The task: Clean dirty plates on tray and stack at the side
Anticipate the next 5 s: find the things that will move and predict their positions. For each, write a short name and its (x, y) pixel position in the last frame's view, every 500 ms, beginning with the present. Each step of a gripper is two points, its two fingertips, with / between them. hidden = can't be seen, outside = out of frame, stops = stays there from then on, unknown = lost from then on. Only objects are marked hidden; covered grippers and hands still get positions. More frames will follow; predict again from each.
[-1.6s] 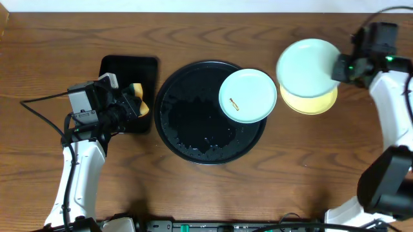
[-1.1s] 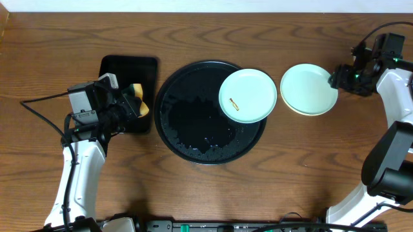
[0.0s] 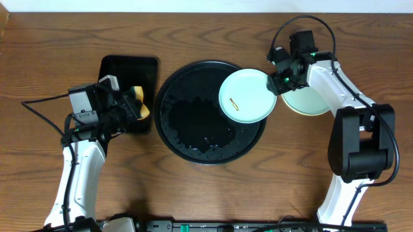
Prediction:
pale mint plate: (248, 95) (239, 99) (229, 105) (220, 113) (216, 113) (217, 114) (220, 116) stops
green and yellow sponge: (137, 102) (136, 103) (131, 99) (128, 95) (165, 102) (189, 107) (207, 112) (221, 116) (219, 115) (216, 114) (214, 113)
robot's left gripper: (138, 103)/(140, 102) (138, 104)/(140, 102) (129, 98)/(131, 98) (128, 96)/(129, 96) (165, 98)/(167, 98) (203, 120)/(204, 120) (212, 118)/(214, 118) (220, 124)/(221, 125) (219, 126)/(220, 127) (212, 120)/(213, 121) (210, 118)/(212, 118)
robot's right gripper: (270, 87)/(277, 84) (273, 90)/(273, 90) (255, 104)/(255, 104) (246, 109)/(246, 109) (243, 105)/(243, 105) (247, 103)/(247, 103) (248, 109)/(248, 109) stops

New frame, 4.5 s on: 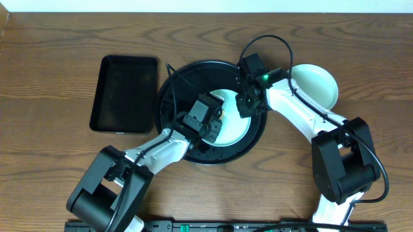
pale mint plate: (222, 118) (222, 118) (222, 118) (222, 118) (222, 118) (223, 88) (212, 87) (201, 85) (190, 83) (184, 85) (183, 85)
green and yellow sponge: (216, 114) (214, 113) (213, 112) (208, 105) (178, 52) (121, 76) (128, 79) (135, 82) (142, 85) (152, 93) (141, 91)
robot's left gripper: (212, 120)/(213, 121) (210, 118)/(212, 118) (207, 110)/(208, 111) (205, 96)/(207, 96) (171, 51)/(173, 51) (118, 80)/(120, 79) (121, 89)/(122, 89) (133, 89)/(134, 89) (153, 91)/(154, 90) (164, 90)/(165, 89) (142, 80)/(143, 79)
robot's right gripper: (248, 110)/(248, 110) (248, 110)/(248, 110) (248, 110)/(248, 110) (248, 110)/(248, 110) (248, 110)/(248, 110) (244, 73)/(244, 73) (214, 69)/(214, 69) (216, 66)/(216, 66) (206, 70)/(206, 70) (200, 72)/(200, 72) (198, 74)/(198, 74)

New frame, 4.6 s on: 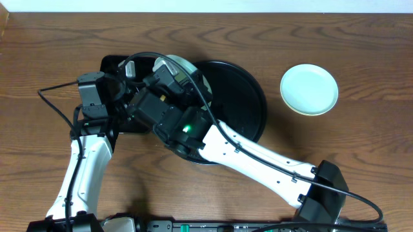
pale mint plate: (183, 85) (183, 85) (198, 85) (252, 75) (302, 65) (308, 80) (310, 89) stops
green and yellow sponge: (154, 94) (137, 90) (124, 93) (117, 101) (115, 102) (117, 101) (117, 103) (113, 107) stops
robot's left gripper: (161, 86)/(162, 86) (136, 80)/(137, 79) (123, 99)/(124, 98) (114, 102)/(116, 101) (113, 102)/(114, 101) (119, 101)/(120, 100) (111, 101)/(129, 97) stops
robot's right gripper: (198, 73)/(198, 73) (198, 73)/(198, 73) (207, 73)/(207, 73) (279, 63)/(279, 63) (344, 67)/(344, 67) (329, 83)/(337, 87) (304, 81)/(320, 86) (262, 87)/(289, 88) (258, 89)/(285, 88) (258, 81)/(287, 76) (373, 113)/outside

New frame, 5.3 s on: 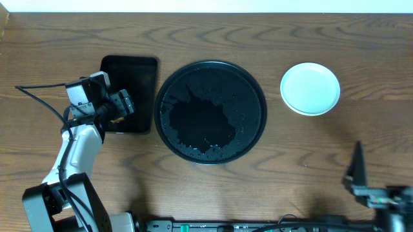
robot's left gripper: (109, 102)/(131, 96) (109, 102)/(131, 96) (109, 102)/(132, 96) (109, 102)/(132, 96) (109, 107)/(133, 101) (103, 95)/(136, 97) (122, 129)/(153, 135) (106, 118)/(141, 125) (109, 125)/(137, 122) (112, 135)/(137, 128) (112, 135)/(137, 128)
robot's right gripper: (358, 136)/outside (307, 128)/(347, 122) (297, 134)/(333, 129) stops

